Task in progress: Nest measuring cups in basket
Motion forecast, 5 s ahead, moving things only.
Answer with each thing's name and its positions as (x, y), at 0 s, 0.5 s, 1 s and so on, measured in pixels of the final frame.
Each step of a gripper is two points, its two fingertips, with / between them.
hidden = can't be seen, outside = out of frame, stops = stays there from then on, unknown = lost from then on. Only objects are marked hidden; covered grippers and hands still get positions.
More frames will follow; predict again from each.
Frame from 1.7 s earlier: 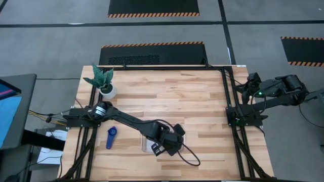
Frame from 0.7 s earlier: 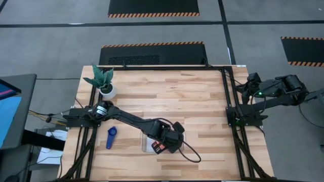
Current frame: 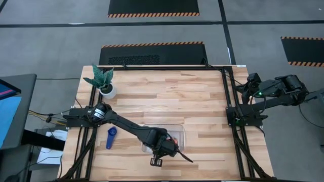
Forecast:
robot's left gripper: (162, 150)/(162, 150) (162, 150)/(162, 150) (162, 149)/(162, 149) (164, 152)/(164, 152) (162, 150)/(162, 150) (160, 144)/(160, 144) (161, 138)/(161, 138) (151, 136)/(151, 136) (117, 131)/(117, 131) (112, 130)/(112, 130) (115, 131)/(117, 131)

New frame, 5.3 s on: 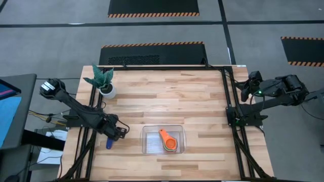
blue measuring cup: (111, 137) (114, 138) (147, 120) (168, 109) hidden hidden hidden hidden hidden hidden hidden
robot's left gripper: (114, 132)/(119, 134) (118, 134)/(120, 134) (147, 115)/(147, 115) (173, 120)/(173, 120) (168, 138)/(168, 138) (167, 145)/(167, 145) (169, 145)/(169, 145) (168, 148)/(168, 148) (169, 147)/(168, 147) (170, 145)/(169, 146) (169, 143)/(166, 146)

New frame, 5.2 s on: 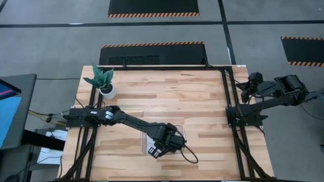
robot's left gripper: (165, 142)/(163, 145) (161, 143)/(160, 143) (157, 139)/(157, 139) (160, 142)/(160, 142) (160, 139)/(160, 139) (160, 137)/(160, 137) (151, 131)/(151, 131) (136, 135)/(136, 135) (125, 124)/(125, 124) (124, 115)/(124, 115) (129, 112)/(129, 112)
robot's right gripper: (236, 85)/(236, 85) (236, 85)/(236, 85) (236, 85)/(237, 85) (237, 86)/(237, 85) (237, 86)/(237, 85) (237, 86)/(237, 85) (236, 86)/(237, 86) (228, 89)/(228, 88) (217, 105)/(217, 104) (212, 106)/(212, 106) (211, 107)/(211, 107)

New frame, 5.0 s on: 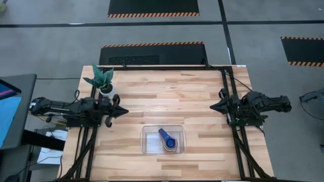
robot's right gripper: (211, 107)/(211, 107) (213, 103)/(212, 102) (207, 106)/(207, 105) (202, 103)/(202, 102) stops

